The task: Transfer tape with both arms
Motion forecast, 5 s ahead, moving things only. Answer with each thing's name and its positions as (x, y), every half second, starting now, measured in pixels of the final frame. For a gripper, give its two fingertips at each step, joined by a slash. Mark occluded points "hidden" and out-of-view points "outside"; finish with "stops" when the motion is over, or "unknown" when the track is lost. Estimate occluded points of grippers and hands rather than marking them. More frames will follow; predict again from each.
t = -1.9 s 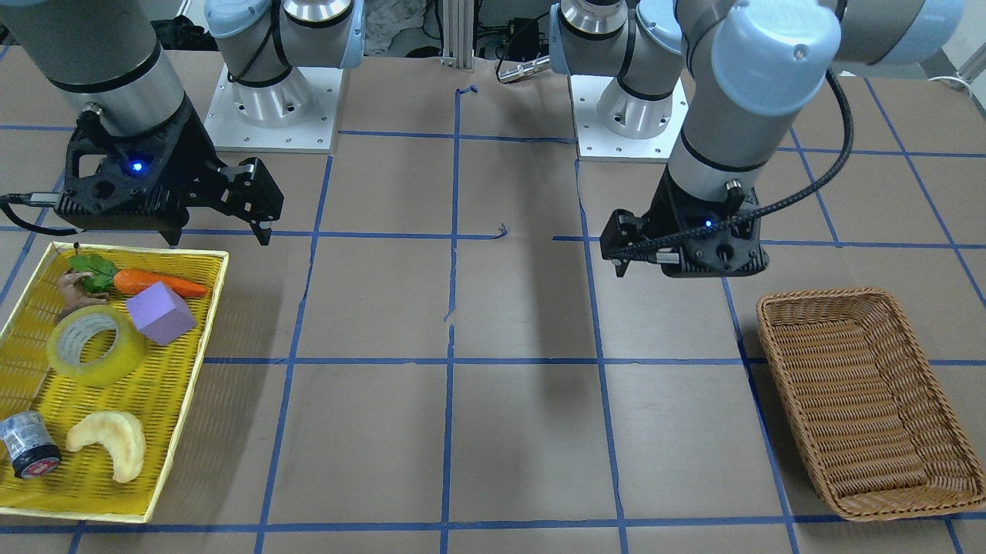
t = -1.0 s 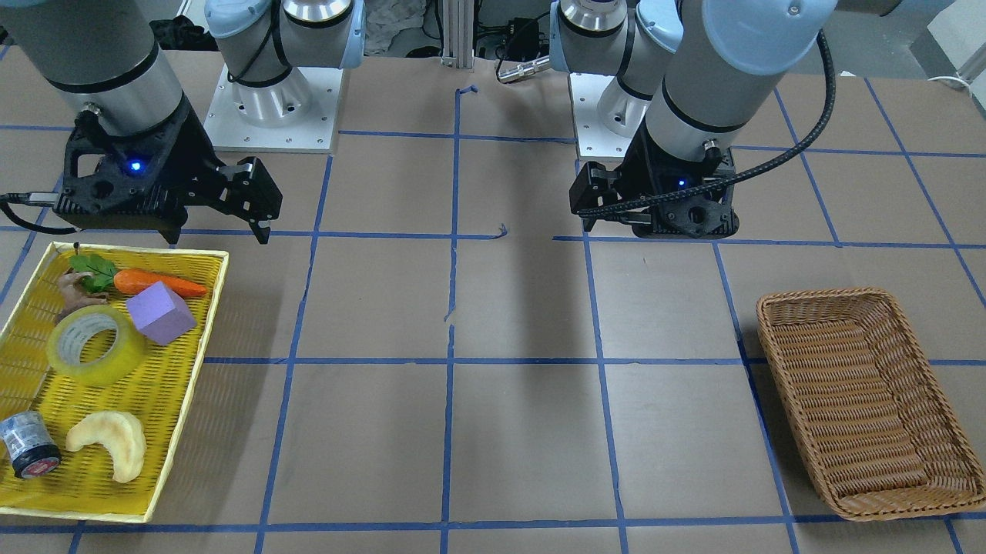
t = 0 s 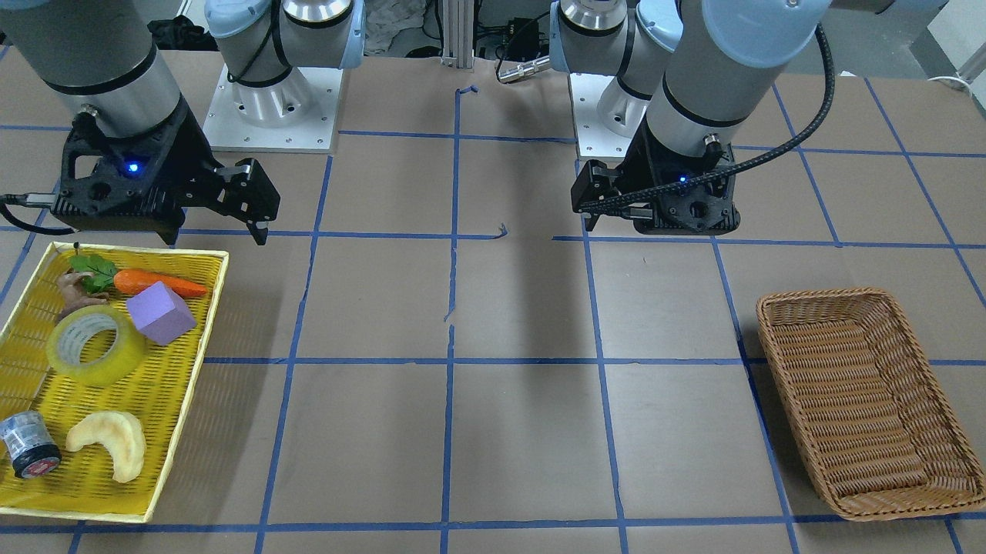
yellow tape roll: (96, 345) (96, 345) (96, 345) (96, 345) (96, 344) (101, 338) (139, 357) (186, 383) (243, 405) (319, 417) (395, 430)
robot's left gripper: (661, 226)/(591, 225) (663, 227)/(591, 226) (665, 230)/(594, 229) (665, 231)/(594, 230) (666, 230)/(595, 230) (665, 231)/(594, 230) (665, 231)/(594, 230) (665, 232)/(594, 231) (665, 232)/(595, 232) (670, 233)/(599, 233) (679, 236)/(609, 235)
robot's right gripper: (262, 238)/(180, 238) (231, 244)/(148, 243) (113, 266)/(32, 282) (60, 332)/outside (89, 349)/(29, 381) (87, 352)/(68, 362) (43, 368)/(28, 376) (60, 401)/(41, 410) (240, 417)/(223, 422) (381, 438)/(366, 440) (422, 439)/(408, 441)

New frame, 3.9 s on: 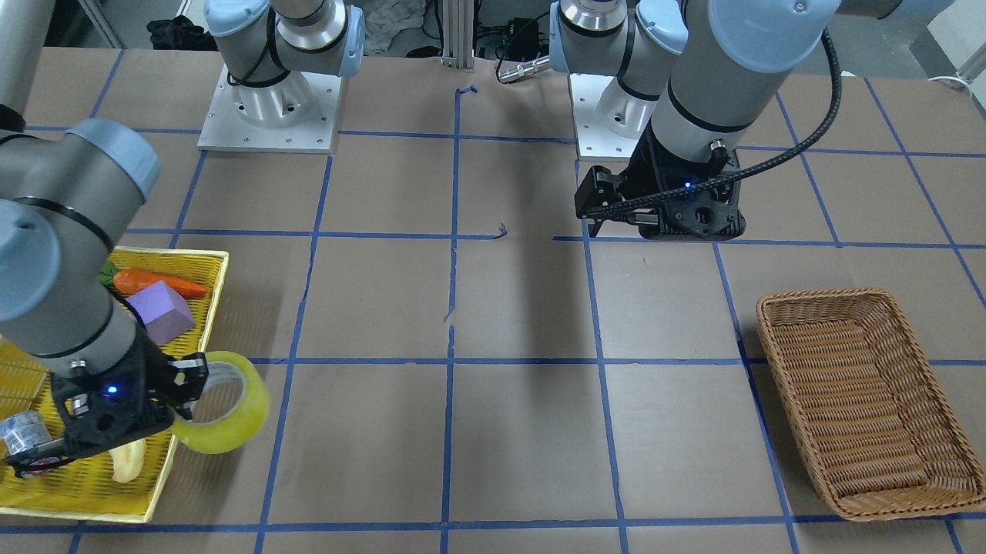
yellow tape roll: (220, 402) (297, 414) (373, 426) (449, 438) (450, 439) (450, 440) (450, 440) (450, 440) (452, 438) (455, 436) (468, 432)
robot's left gripper: (665, 232)/(594, 231) (668, 233)/(597, 232) (678, 236)/(608, 235) (677, 235)/(609, 234) (677, 236)/(609, 235) (654, 285)/(581, 281) (563, 346)/(492, 335) (527, 412)/(462, 400) (519, 432)/(459, 422) (513, 446)/(459, 437) (495, 442)/(481, 440)
robot's right gripper: (191, 414)/(173, 420) (349, 436)/(333, 439) (417, 439)/(403, 441) (431, 437)/(413, 439) (445, 425)/(386, 430) (371, 355)/(296, 360) (284, 242)/(206, 244) (279, 216)/(201, 216) stops

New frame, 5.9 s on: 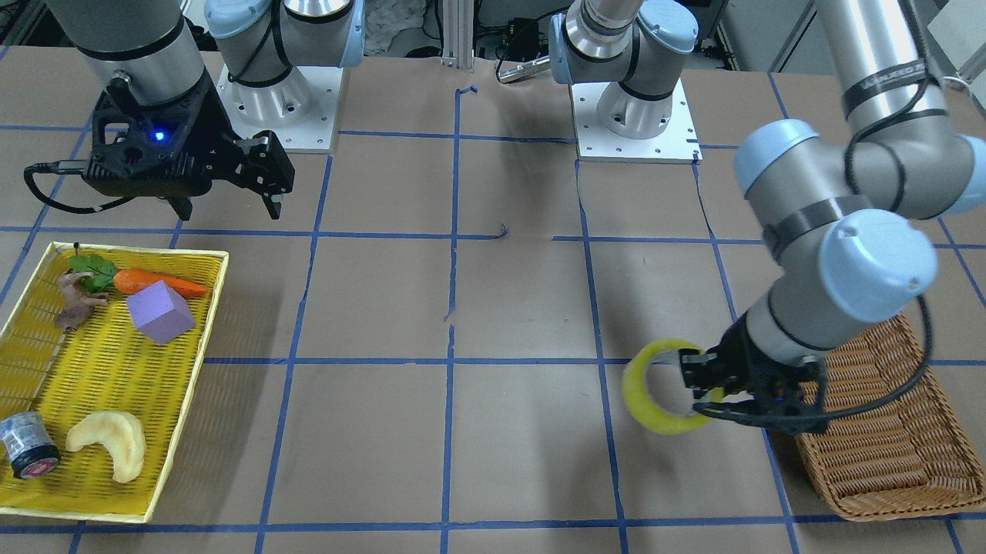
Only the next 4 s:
yellow tape roll: (672, 386) (785, 358) (829, 354) (832, 365) (835, 374) stops
robot's left gripper: (714, 393)/(698, 391) (847, 360)/(832, 356) (865, 372)/(851, 368) (872, 382)/(857, 378) (904, 396)/(846, 383) (825, 371)/(764, 365) (735, 302)/(670, 298) (677, 243)/(607, 237) (669, 236)/(598, 230)

